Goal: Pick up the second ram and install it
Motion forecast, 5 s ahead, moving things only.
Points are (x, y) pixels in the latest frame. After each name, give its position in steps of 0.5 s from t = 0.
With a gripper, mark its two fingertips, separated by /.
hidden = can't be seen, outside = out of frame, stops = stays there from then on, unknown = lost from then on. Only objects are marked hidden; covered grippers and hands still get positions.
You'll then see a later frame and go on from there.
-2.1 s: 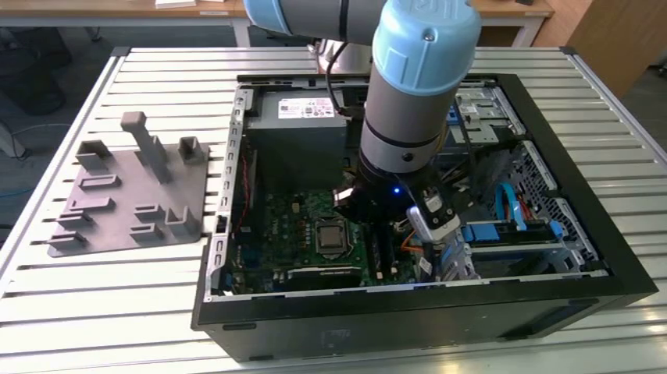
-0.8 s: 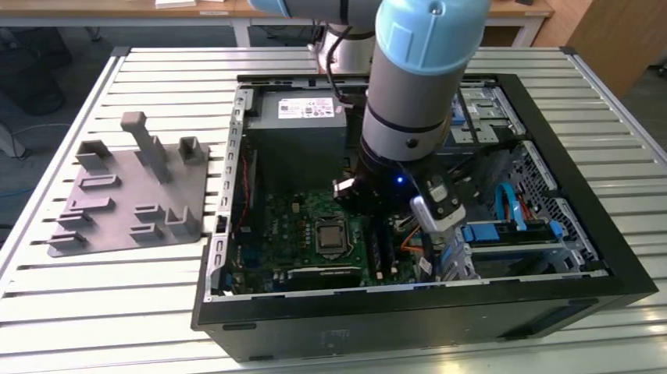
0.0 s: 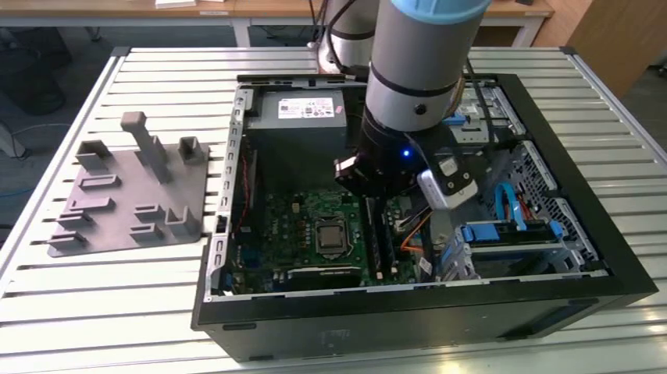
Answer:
gripper: (378, 210)/(378, 210) (378, 207)/(378, 207) (378, 207)/(378, 207) (379, 207)/(378, 207) (378, 207)/(378, 207) (376, 201)/(376, 201) (373, 193)/(373, 193) (372, 194)/(372, 194) (371, 197)/(371, 197) stops

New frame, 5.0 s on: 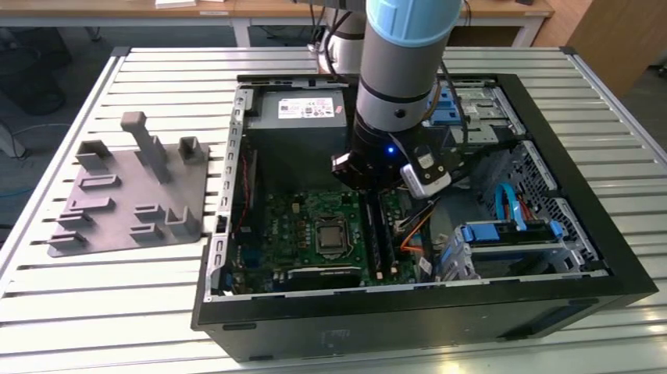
gripper: (370, 202)/(370, 202) (371, 198)/(371, 198) (372, 199)/(372, 199) (373, 210)/(373, 210) (375, 220)/(375, 220) (376, 231)/(376, 231) (377, 239)/(376, 239) (377, 241)/(377, 241) (377, 241)/(377, 241) (378, 233)/(378, 233) (376, 221)/(376, 221)

